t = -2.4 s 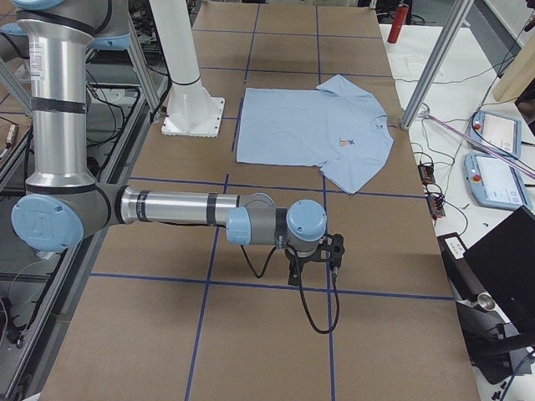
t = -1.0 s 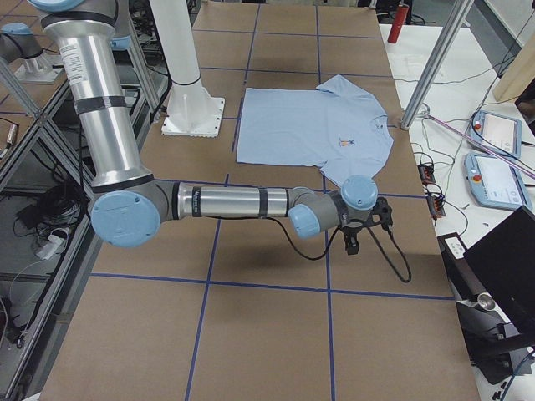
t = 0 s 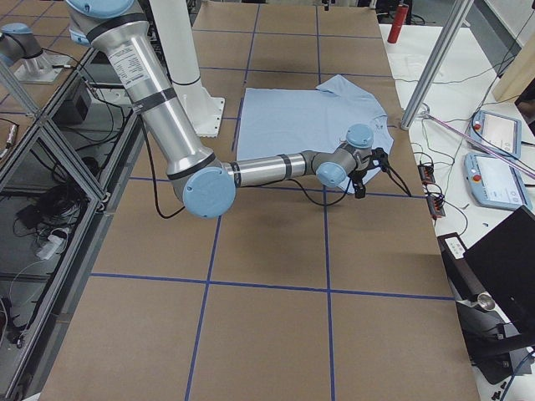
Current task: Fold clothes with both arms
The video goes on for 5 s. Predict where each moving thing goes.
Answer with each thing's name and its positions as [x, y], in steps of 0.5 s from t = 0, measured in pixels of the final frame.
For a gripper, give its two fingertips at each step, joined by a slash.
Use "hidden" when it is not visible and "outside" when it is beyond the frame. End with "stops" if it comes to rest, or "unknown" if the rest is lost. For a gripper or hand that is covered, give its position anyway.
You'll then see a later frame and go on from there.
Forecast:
robot's right gripper: [350, 177]/[357, 196] [350, 176]/[356, 194] [348, 181]/[354, 198] [349, 187]/[353, 198] [352, 192]/[353, 193] [355, 181]/[355, 181] [350, 153]/[350, 153] [366, 128]/[366, 128] [365, 122]/[368, 128] [362, 121]/[368, 134] [349, 132]/[354, 145]

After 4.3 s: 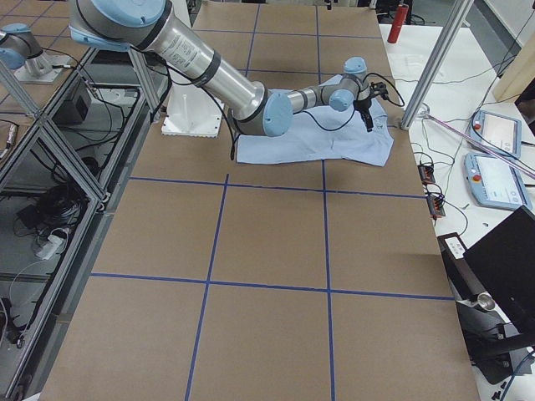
robot's left gripper: [335, 4]/[329, 10] [335, 3]/[330, 9] [335, 3]/[330, 9] [335, 3]/[330, 10] [335, 4]/[329, 10] [334, 4]/[329, 10] [334, 4]/[329, 10] [334, 4]/[329, 10] [335, 3]/[329, 9] [334, 5]/[329, 11] [334, 26]/[331, 33]
robot's right gripper: [364, 120]/[369, 131] [354, 129]/[359, 142] [337, 140]/[343, 151] [328, 144]/[334, 154] [325, 150]/[332, 159] [324, 153]/[331, 162] [324, 153]/[331, 162] [327, 156]/[334, 166] [334, 167]/[342, 177] [342, 160]/[350, 171] [342, 145]/[350, 159]

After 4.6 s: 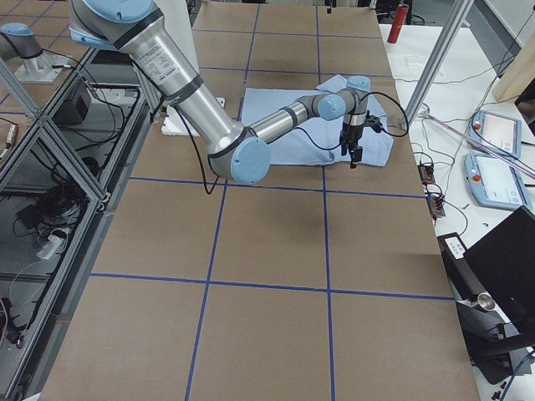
robot's left gripper: [334, 9]/[329, 15] [334, 33]/[331, 40] [340, 57]/[340, 65] [343, 68]/[343, 76] [341, 73]/[340, 81] [341, 75]/[340, 81] [341, 77]/[340, 78] [340, 80]/[340, 80] [334, 107]/[334, 107] [341, 108]/[341, 108] [341, 101]/[344, 106]
robot's right gripper: [343, 156]/[352, 168] [339, 143]/[347, 158] [335, 142]/[342, 159] [336, 142]/[342, 160] [336, 141]/[342, 159] [337, 139]/[342, 158] [337, 137]/[343, 156] [341, 138]/[346, 157] [341, 139]/[346, 158] [340, 141]/[345, 160] [337, 142]/[342, 161]

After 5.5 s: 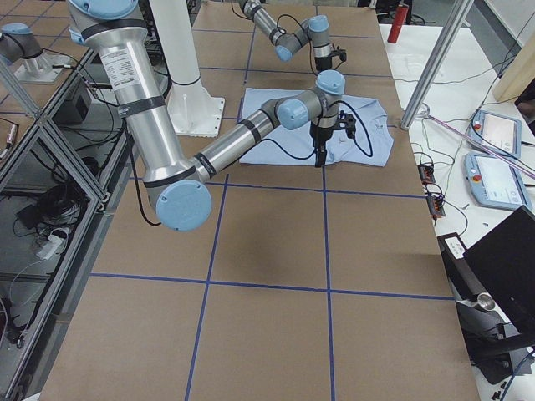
robot's left gripper: [326, 90]/[329, 96] [310, 71]/[311, 78] [305, 67]/[305, 73] [305, 67]/[305, 73] [305, 67]/[305, 74] [305, 67]/[305, 74] [305, 67]/[305, 74] [301, 69]/[301, 76] [274, 77]/[276, 84] [253, 83]/[256, 91] [247, 86]/[250, 95]
robot's right gripper: [315, 147]/[318, 166] [281, 144]/[279, 161] [255, 145]/[252, 161] [247, 146]/[244, 162] [245, 152]/[242, 167] [244, 156]/[242, 166] [243, 160]/[242, 161] [243, 154]/[243, 154] [243, 149]/[243, 150] stops

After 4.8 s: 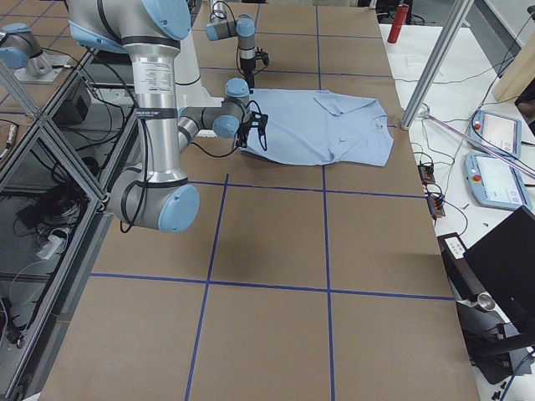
light blue T-shirt: [316, 127] [316, 127] [316, 127] [316, 127] [315, 126] [307, 123] [296, 120] [289, 122] [283, 123] [288, 124] [296, 124]
robot's left gripper: [248, 85]/[251, 94] [248, 86]/[251, 94] [248, 87]/[251, 94] [249, 90]/[250, 92] [249, 91]/[249, 91] [241, 82]/[241, 82] [222, 74]/[222, 74] [209, 67]/[209, 67] [221, 66]/[221, 66] [241, 63]/[241, 63] [273, 62]/[273, 62]
robot's right gripper: [245, 147]/[245, 147] [246, 146]/[246, 146] [247, 146]/[247, 146] [247, 146]/[247, 146] [246, 146]/[246, 146] [239, 141]/[239, 141] [216, 132]/[216, 133] [200, 128]/[200, 128] [216, 129]/[216, 130] [251, 128]/[251, 129] [290, 130]/[289, 130]

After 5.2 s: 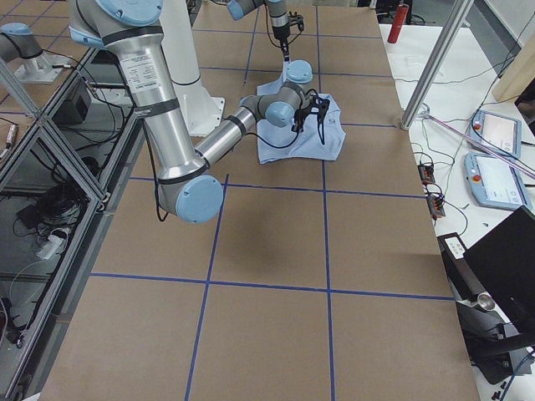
light blue T-shirt: [298, 124] [301, 121] [303, 122] [305, 123] [305, 123] [305, 123] [305, 124] [305, 124] [305, 124] [295, 128] [280, 136]
robot's left gripper: [287, 61]/[287, 61] [310, 68]/[310, 68] [318, 77]/[318, 77] [321, 80]/[321, 80] [321, 81]/[321, 81] [321, 79]/[322, 83] [319, 74]/[322, 83] stops
robot's right gripper: [301, 130]/[300, 131] [319, 135]/[319, 135] [329, 142]/[329, 142] [333, 146]/[333, 147] [332, 146]/[332, 146] [334, 144]/[331, 152] [316, 140]/[310, 157] [281, 150]/[275, 167] [272, 152]/[269, 165] [270, 159]/[270, 159] [247, 161]/[247, 161]

